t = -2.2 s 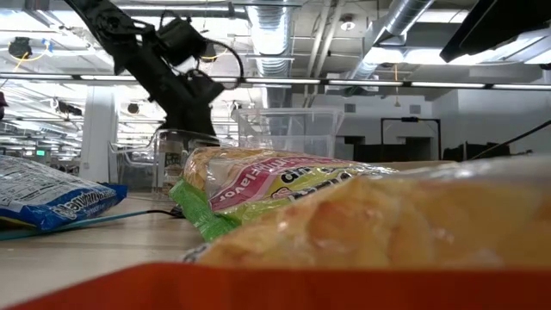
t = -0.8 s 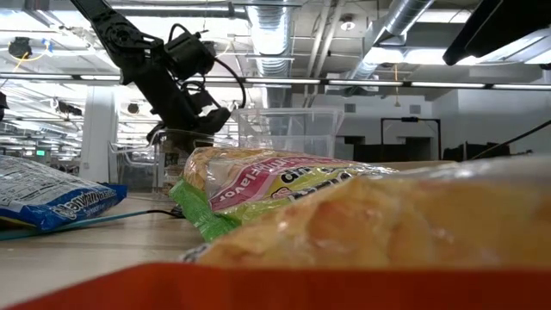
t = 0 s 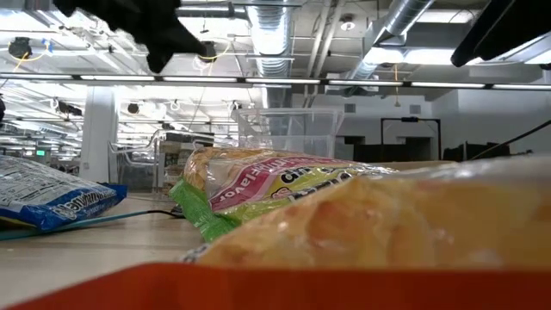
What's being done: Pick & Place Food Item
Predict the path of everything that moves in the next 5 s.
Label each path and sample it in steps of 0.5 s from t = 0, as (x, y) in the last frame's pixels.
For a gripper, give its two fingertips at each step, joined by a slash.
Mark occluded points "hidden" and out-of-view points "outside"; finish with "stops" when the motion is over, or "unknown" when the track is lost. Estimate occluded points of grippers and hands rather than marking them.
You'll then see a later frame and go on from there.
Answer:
teal-handled black spatula: (90, 221) (90, 221) (90, 221) (90, 221) (90, 221) (90, 222) (90, 222) (98, 209) (138, 140) (178, 71) hidden
green and pink ramen packet: (284, 191) (284, 191) (284, 191) (284, 191) (284, 191) (284, 191) (284, 191) (287, 191) (304, 188) (320, 185) (320, 185)
red chip bag: (349, 250) (349, 250) (349, 250) (349, 250) (349, 250) (349, 250) (349, 250) (351, 249) (363, 247) (375, 245) (375, 245)
robot's left gripper: (205, 54)/(205, 54) (172, 4)/outside (117, 25)/outside (45, 114)/outside (154, 95)/(120, 90) (168, 181)/(174, 181) (156, 198)/(161, 199) (150, 227)/(153, 230) (161, 179)/(161, 179) (219, 62)/(220, 61) outside
robot's right gripper: (475, 63)/(452, 67) (481, 65)/(458, 69) (480, 64)/(458, 69) (480, 64)/(459, 69) (482, 65)/(460, 70) (490, 65)/(465, 71) (490, 65)/(464, 71) (491, 65)/(465, 71) (491, 65)/(465, 71) (467, 49)/(451, 59) outside/(418, 7)

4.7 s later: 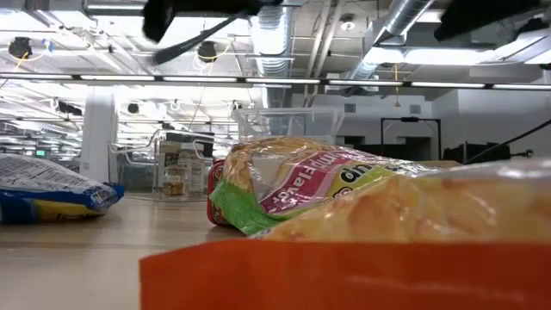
teal-handled black spatula: (229, 20) hidden (356, 3) (364, 3) (372, 3) hidden hidden hidden hidden (418, 41) (415, 82)
robot's left gripper: (259, 10)/(260, 10) outside outside outside outside outside outside outside outside stops
robot's right gripper: (441, 28)/(436, 42) outside outside/(366, 11) outside outside outside outside outside outside (410, 50)/(411, 50) (408, 76)/(408, 76)

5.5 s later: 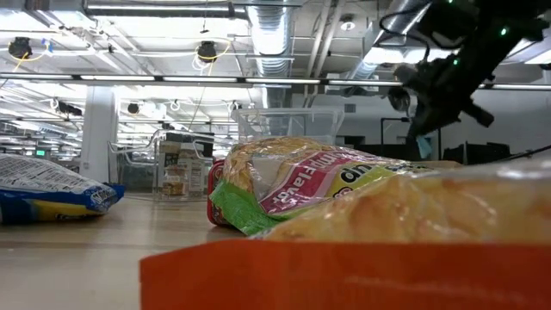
teal-handled black spatula: (412, 122) (409, 149) hidden hidden hidden hidden hidden hidden hidden hidden hidden
robot's right gripper: (410, 136)/(410, 136) (411, 169)/(411, 169) (416, 184)/(416, 184) (409, 180)/(411, 181) (398, 171)/(407, 177) (377, 132)/(385, 142) (385, 84)/(387, 98) (403, 66)/(403, 80) (463, 21)/(453, 42) outside/(471, 18) (465, 115)/(465, 129)

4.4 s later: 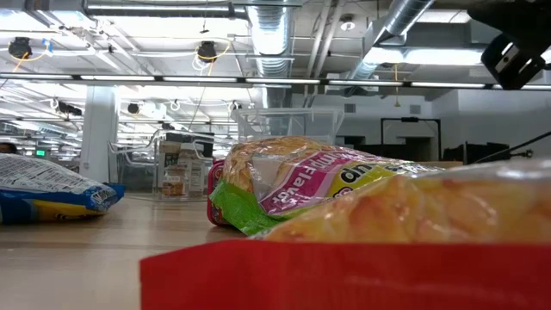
teal-handled black spoon: hidden hidden hidden hidden hidden hidden hidden hidden (381, 63) (329, 52) (268, 35)
green and pink ramen packet: (320, 185) (320, 185) (320, 185) (320, 185) (320, 185) (320, 185) (319, 185) (312, 188) (306, 191) stops
robot's left gripper: outside outside outside outside outside outside outside outside outside (312, 21)/(314, 2) (313, 12)/outside
robot's right gripper: outside/(474, 16) (463, 88)/(460, 106) (481, 161)/(484, 168) (485, 194)/(489, 198) (463, 188)/(470, 198) (452, 202)/(463, 212) (445, 202)/(447, 204) (448, 126)/(448, 127) (440, 28)/(440, 28) outside outside

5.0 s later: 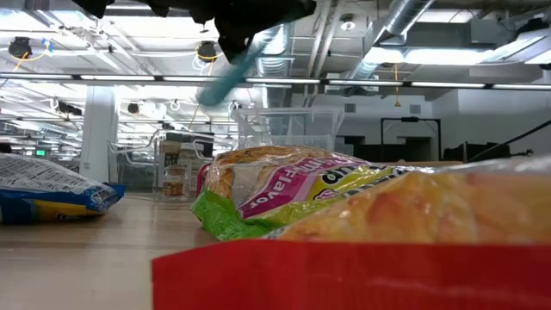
teal-handled black spoon: (269, 36) (265, 15) (265, 16) hidden hidden hidden hidden hidden hidden hidden hidden
robot's left gripper: (314, 9)/outside (315, 7)/outside outside outside outside outside outside outside outside outside outside

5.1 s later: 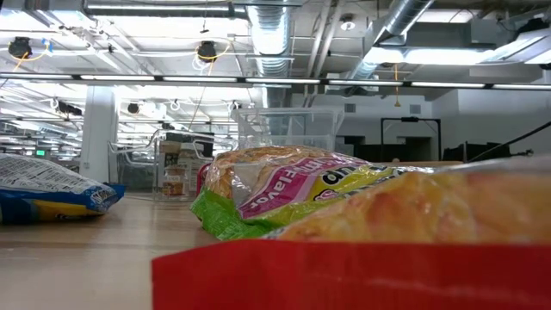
teal-handled black spoon: hidden hidden hidden hidden hidden hidden hidden (406, 53) (411, 74) (399, 113) (395, 139)
robot's right gripper: outside outside outside outside outside outside outside (364, 10)/(364, 10) (400, 58)/(400, 58) (389, 109)/(389, 109) (382, 137)/(382, 137)

